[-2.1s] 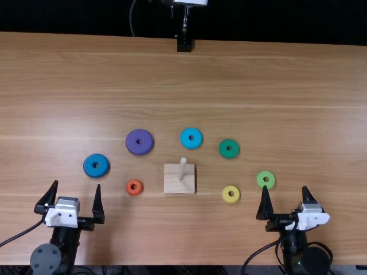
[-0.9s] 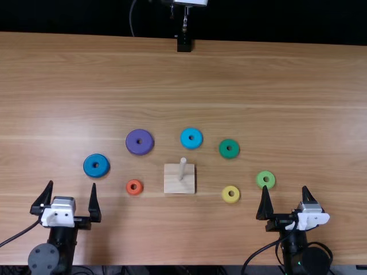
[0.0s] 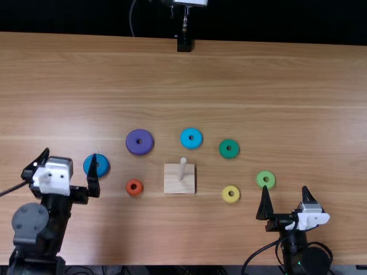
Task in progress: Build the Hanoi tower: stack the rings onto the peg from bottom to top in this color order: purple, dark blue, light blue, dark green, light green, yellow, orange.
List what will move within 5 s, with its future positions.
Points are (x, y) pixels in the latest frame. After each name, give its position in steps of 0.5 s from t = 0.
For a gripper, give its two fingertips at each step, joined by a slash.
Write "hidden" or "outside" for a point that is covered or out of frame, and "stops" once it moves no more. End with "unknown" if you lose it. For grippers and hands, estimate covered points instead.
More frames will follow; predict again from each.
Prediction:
purple ring: (139, 142) (139, 142) (139, 142) (139, 142) (139, 142) (139, 142) (139, 142) (139, 142) (139, 143) (143, 145) (149, 148)
robot's left gripper: (51, 150)/(95, 156) (72, 127)/(115, 143) (101, 94)/(136, 116) (121, 114)/(150, 132) (121, 121)/(149, 137) (124, 131)/(151, 146) (125, 134)/(152, 150) (127, 135)/(153, 151) (128, 135)/(150, 150) (122, 134)/(145, 151) (132, 137)/(156, 158)

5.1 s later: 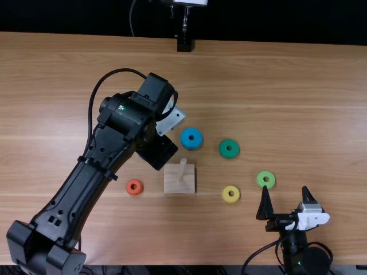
purple ring: (151, 149) hidden hidden hidden hidden (181, 158) (180, 161) (179, 165) (178, 173) (177, 179) (177, 179)
robot's left gripper: (139, 136)/(164, 157) (156, 135)/(183, 157) (164, 141)/(190, 163) (169, 145)/(194, 167) (170, 146)/(195, 167) (170, 146)/(195, 168) (171, 147)/(197, 169) (168, 153)/(193, 175) (167, 154)/(194, 177) (171, 116)/(202, 138) (86, 89)/(128, 99)

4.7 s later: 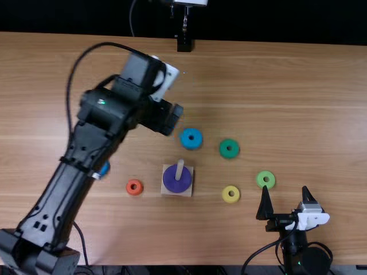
dark blue ring: (96, 166) (96, 166) (96, 166) (96, 166) (96, 166) (96, 166) (96, 166) (97, 162) (102, 157) (119, 148) (143, 150)
robot's left gripper: (142, 98)/(178, 116) (66, 111)/(107, 117) (72, 137)/(108, 140) (75, 147)/(109, 150) (77, 160)/(110, 163) (78, 162)/(111, 165) (78, 163)/(111, 166) (83, 163)/(107, 165) (87, 155)/(114, 160) (106, 141)/(134, 151) (138, 143)/(165, 154)

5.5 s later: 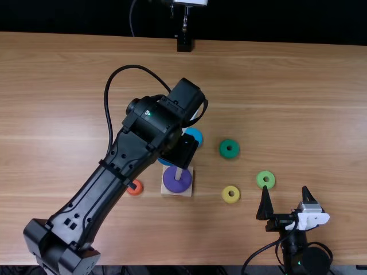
dark blue ring: (169, 154) (176, 158) (179, 160) (179, 166) (178, 175) stops
robot's left gripper: (157, 144)/(184, 156) (165, 150)/(192, 162) (166, 151)/(193, 163) (168, 153)/(195, 164) (166, 153)/(197, 165) (163, 154)/(198, 168) (165, 142)/(200, 154) (171, 125)/(200, 143) (177, 123)/(204, 142) (175, 119)/(202, 137) (174, 123)/(200, 141)

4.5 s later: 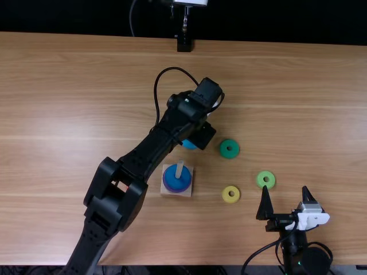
light blue ring: (191, 138) (190, 137) (189, 135) hidden hidden (175, 144) (175, 155) (178, 159) (180, 162) (181, 162) (182, 163)
robot's left gripper: (175, 119)/(202, 137) (174, 123)/(200, 141) (178, 126)/(196, 139) (177, 118)/(196, 132) (167, 117)/(190, 131) (155, 130)/(180, 141) (165, 144)/(191, 155) (163, 147)/(189, 158) (167, 148)/(193, 159) (168, 150)/(193, 161) (170, 152)/(195, 164)

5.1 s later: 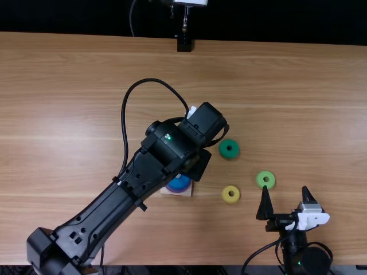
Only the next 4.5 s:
light blue ring: (183, 164) (178, 175) stops
robot's left gripper: (170, 152)/(195, 164) (163, 158)/(193, 172) (158, 126)/(194, 137) (71, 106)/(117, 104) (54, 160)/(93, 157) (61, 183)/(99, 187) (56, 183)/(96, 186) stops

